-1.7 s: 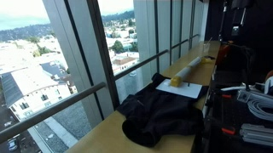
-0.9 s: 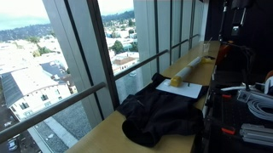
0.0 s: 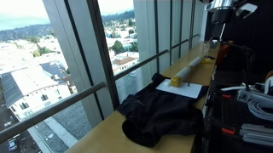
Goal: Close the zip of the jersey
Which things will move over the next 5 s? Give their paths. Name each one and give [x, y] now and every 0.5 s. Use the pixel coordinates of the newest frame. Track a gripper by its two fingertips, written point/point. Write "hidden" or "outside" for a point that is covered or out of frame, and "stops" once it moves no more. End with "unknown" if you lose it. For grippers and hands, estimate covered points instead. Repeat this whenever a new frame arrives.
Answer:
gripper: [212, 47]/[213, 48] [192, 59]/[190, 62] [177, 72]/[174, 76] [170, 82]/[166, 87] [166, 86]/[161, 92] [165, 90]/[160, 95] [170, 92]/[165, 98] [171, 90]/[166, 96] [172, 92]/[168, 96] [173, 92]/[171, 94] [172, 91]/[168, 96]

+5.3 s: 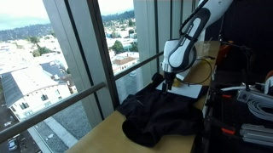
jersey zipper pull: [166, 94] [166, 94] [166, 94] [166, 94] [166, 94] [165, 96] [161, 102] [156, 108] [152, 114] [147, 120] [143, 126]
gripper: [170, 90]/[166, 96] [168, 90]/[164, 96] [169, 91]/[165, 97] [169, 94]/[167, 97] [168, 96]/[167, 96] [167, 96]/[166, 97] [163, 100]/[162, 100] [159, 106]/[158, 107] [153, 116]/[152, 117] [147, 120]/[147, 121] [143, 124]/[143, 125]

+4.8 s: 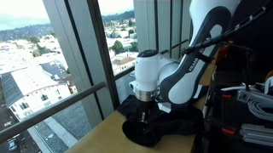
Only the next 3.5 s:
jersey zipper pull: [145, 124] [142, 129] [141, 131] [142, 129] stops
gripper: [145, 122]/[145, 123] [142, 127]/[142, 128] [142, 128]/[141, 129] [138, 124]/[137, 133] [146, 103]/[143, 117] [174, 87]/[172, 97] [193, 72]/[192, 78] [201, 63]/[202, 66]

